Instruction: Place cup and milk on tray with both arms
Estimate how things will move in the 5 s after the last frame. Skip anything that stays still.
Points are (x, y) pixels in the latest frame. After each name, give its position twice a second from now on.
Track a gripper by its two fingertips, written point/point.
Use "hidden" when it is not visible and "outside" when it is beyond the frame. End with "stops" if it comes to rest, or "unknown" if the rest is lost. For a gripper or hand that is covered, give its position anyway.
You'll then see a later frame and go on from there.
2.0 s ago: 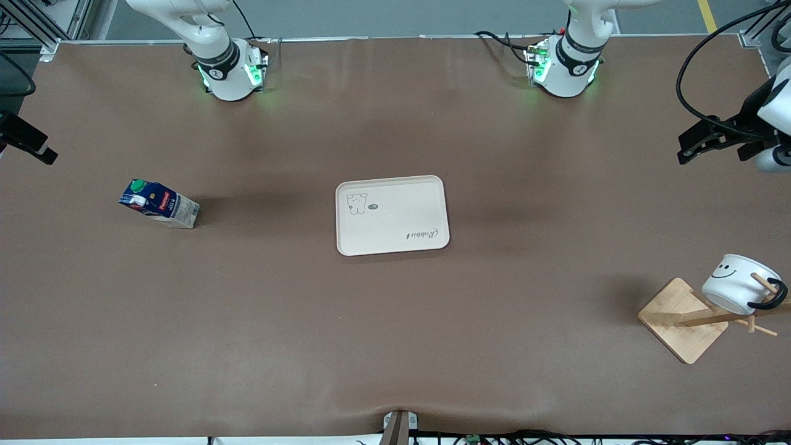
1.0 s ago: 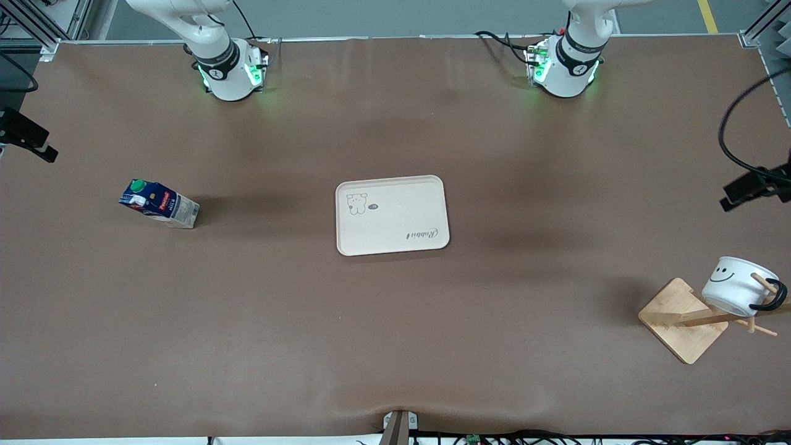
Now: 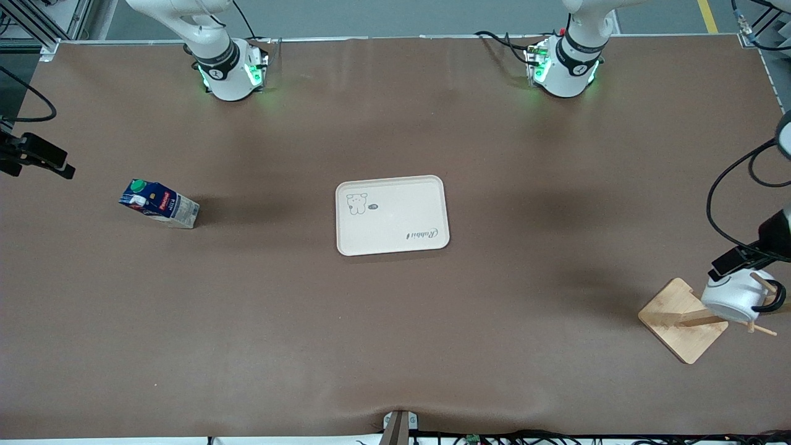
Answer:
blue and white milk carton: (161, 204) (161, 204) (161, 204) (161, 204) (161, 204) (161, 204) (162, 204) (164, 205) (165, 212) (170, 214) (187, 213)
white smiley mug: (739, 294) (739, 294) (739, 292) (740, 300) (743, 303) (740, 302) (735, 299) (736, 301) (726, 302) (706, 295) (661, 282)
robot's left gripper: (716, 277)/(755, 266) (712, 279)/(749, 268) (699, 274)/(735, 264) (708, 286)/(737, 278) (706, 290)/(712, 289) (706, 287)/(711, 287) (702, 278)/(707, 277) (706, 283)/(711, 282) (695, 283)/(701, 283) (679, 277)/(684, 276) (649, 266)/(654, 265)
robot's right gripper: (22, 172)/(71, 175) (50, 194)/(96, 197) (63, 200)/(107, 202) (76, 209)/(116, 214) (85, 212)/(123, 218) (91, 210)/(127, 216) (112, 199)/(146, 204) (125, 193)/(155, 197) (129, 200)/(150, 204) (125, 205)/(144, 208) (165, 203)/(183, 204)

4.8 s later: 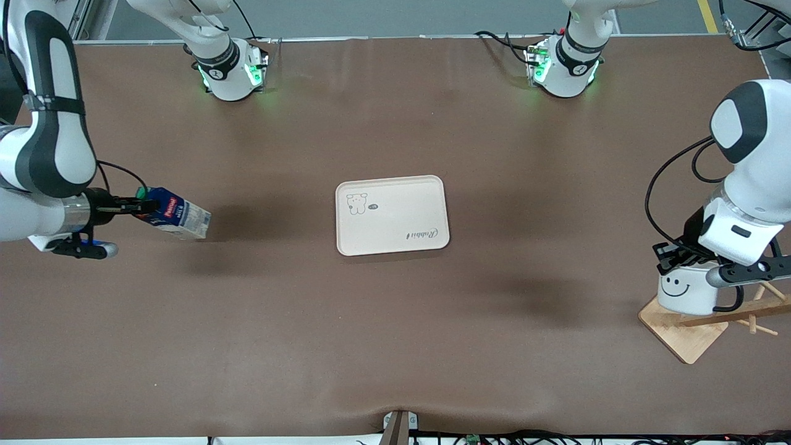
blue and white milk carton: (176, 214) (204, 211) (232, 209) (251, 205) (263, 200) (279, 195) (311, 192) (335, 195) (353, 198) stops
white smiley mug: (691, 289) (619, 273) (547, 256) hidden hidden hidden hidden hidden (423, 203) stops
robot's left gripper: (662, 270)/(667, 270) (621, 262)/(626, 261) (531, 243)/(536, 242) (443, 220)/(448, 219) (405, 203)/(408, 201) (400, 199)/(403, 197) (395, 202)/(410, 196) (406, 227)/(437, 212) (543, 238)/(582, 224) (632, 230)/(677, 213) (690, 187)/(743, 173)
robot's right gripper: (140, 202)/(159, 203) (191, 201)/(210, 203) (215, 193)/(235, 197) (214, 192)/(235, 197) (236, 185)/(257, 190) (253, 180)/(274, 185) (289, 180)/(309, 184) (323, 183)/(344, 186) (336, 185)/(356, 187) (332, 188)/(366, 194) (333, 193)/(369, 198)

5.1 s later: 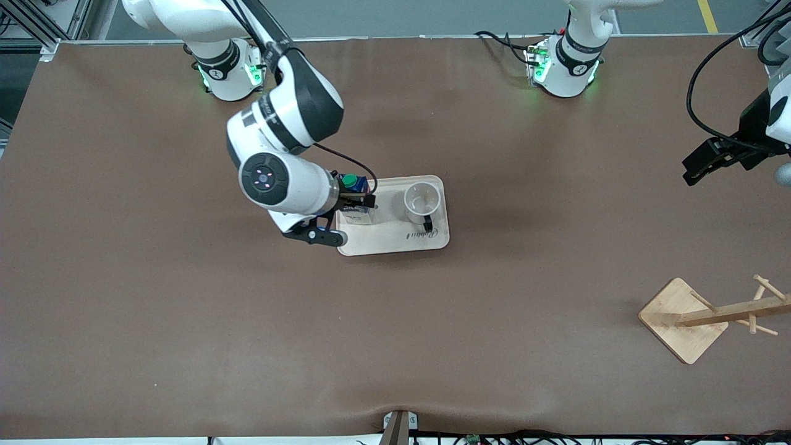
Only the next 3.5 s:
robot's left gripper: (690, 181)/(742, 167) (697, 163)/(747, 147) (693, 152)/(743, 137) (695, 138)/(746, 123) (692, 131)/(743, 116) (663, 127)/(712, 119) (654, 135)/(703, 126) (662, 152)/(713, 145)
robot's right gripper: (330, 195)/(366, 201) (272, 200)/(310, 211) (255, 185)/(295, 196) (247, 187)/(289, 198) (193, 182)/(238, 191) (89, 169)/(138, 169) outside/(52, 165) (11, 176)/(62, 176)

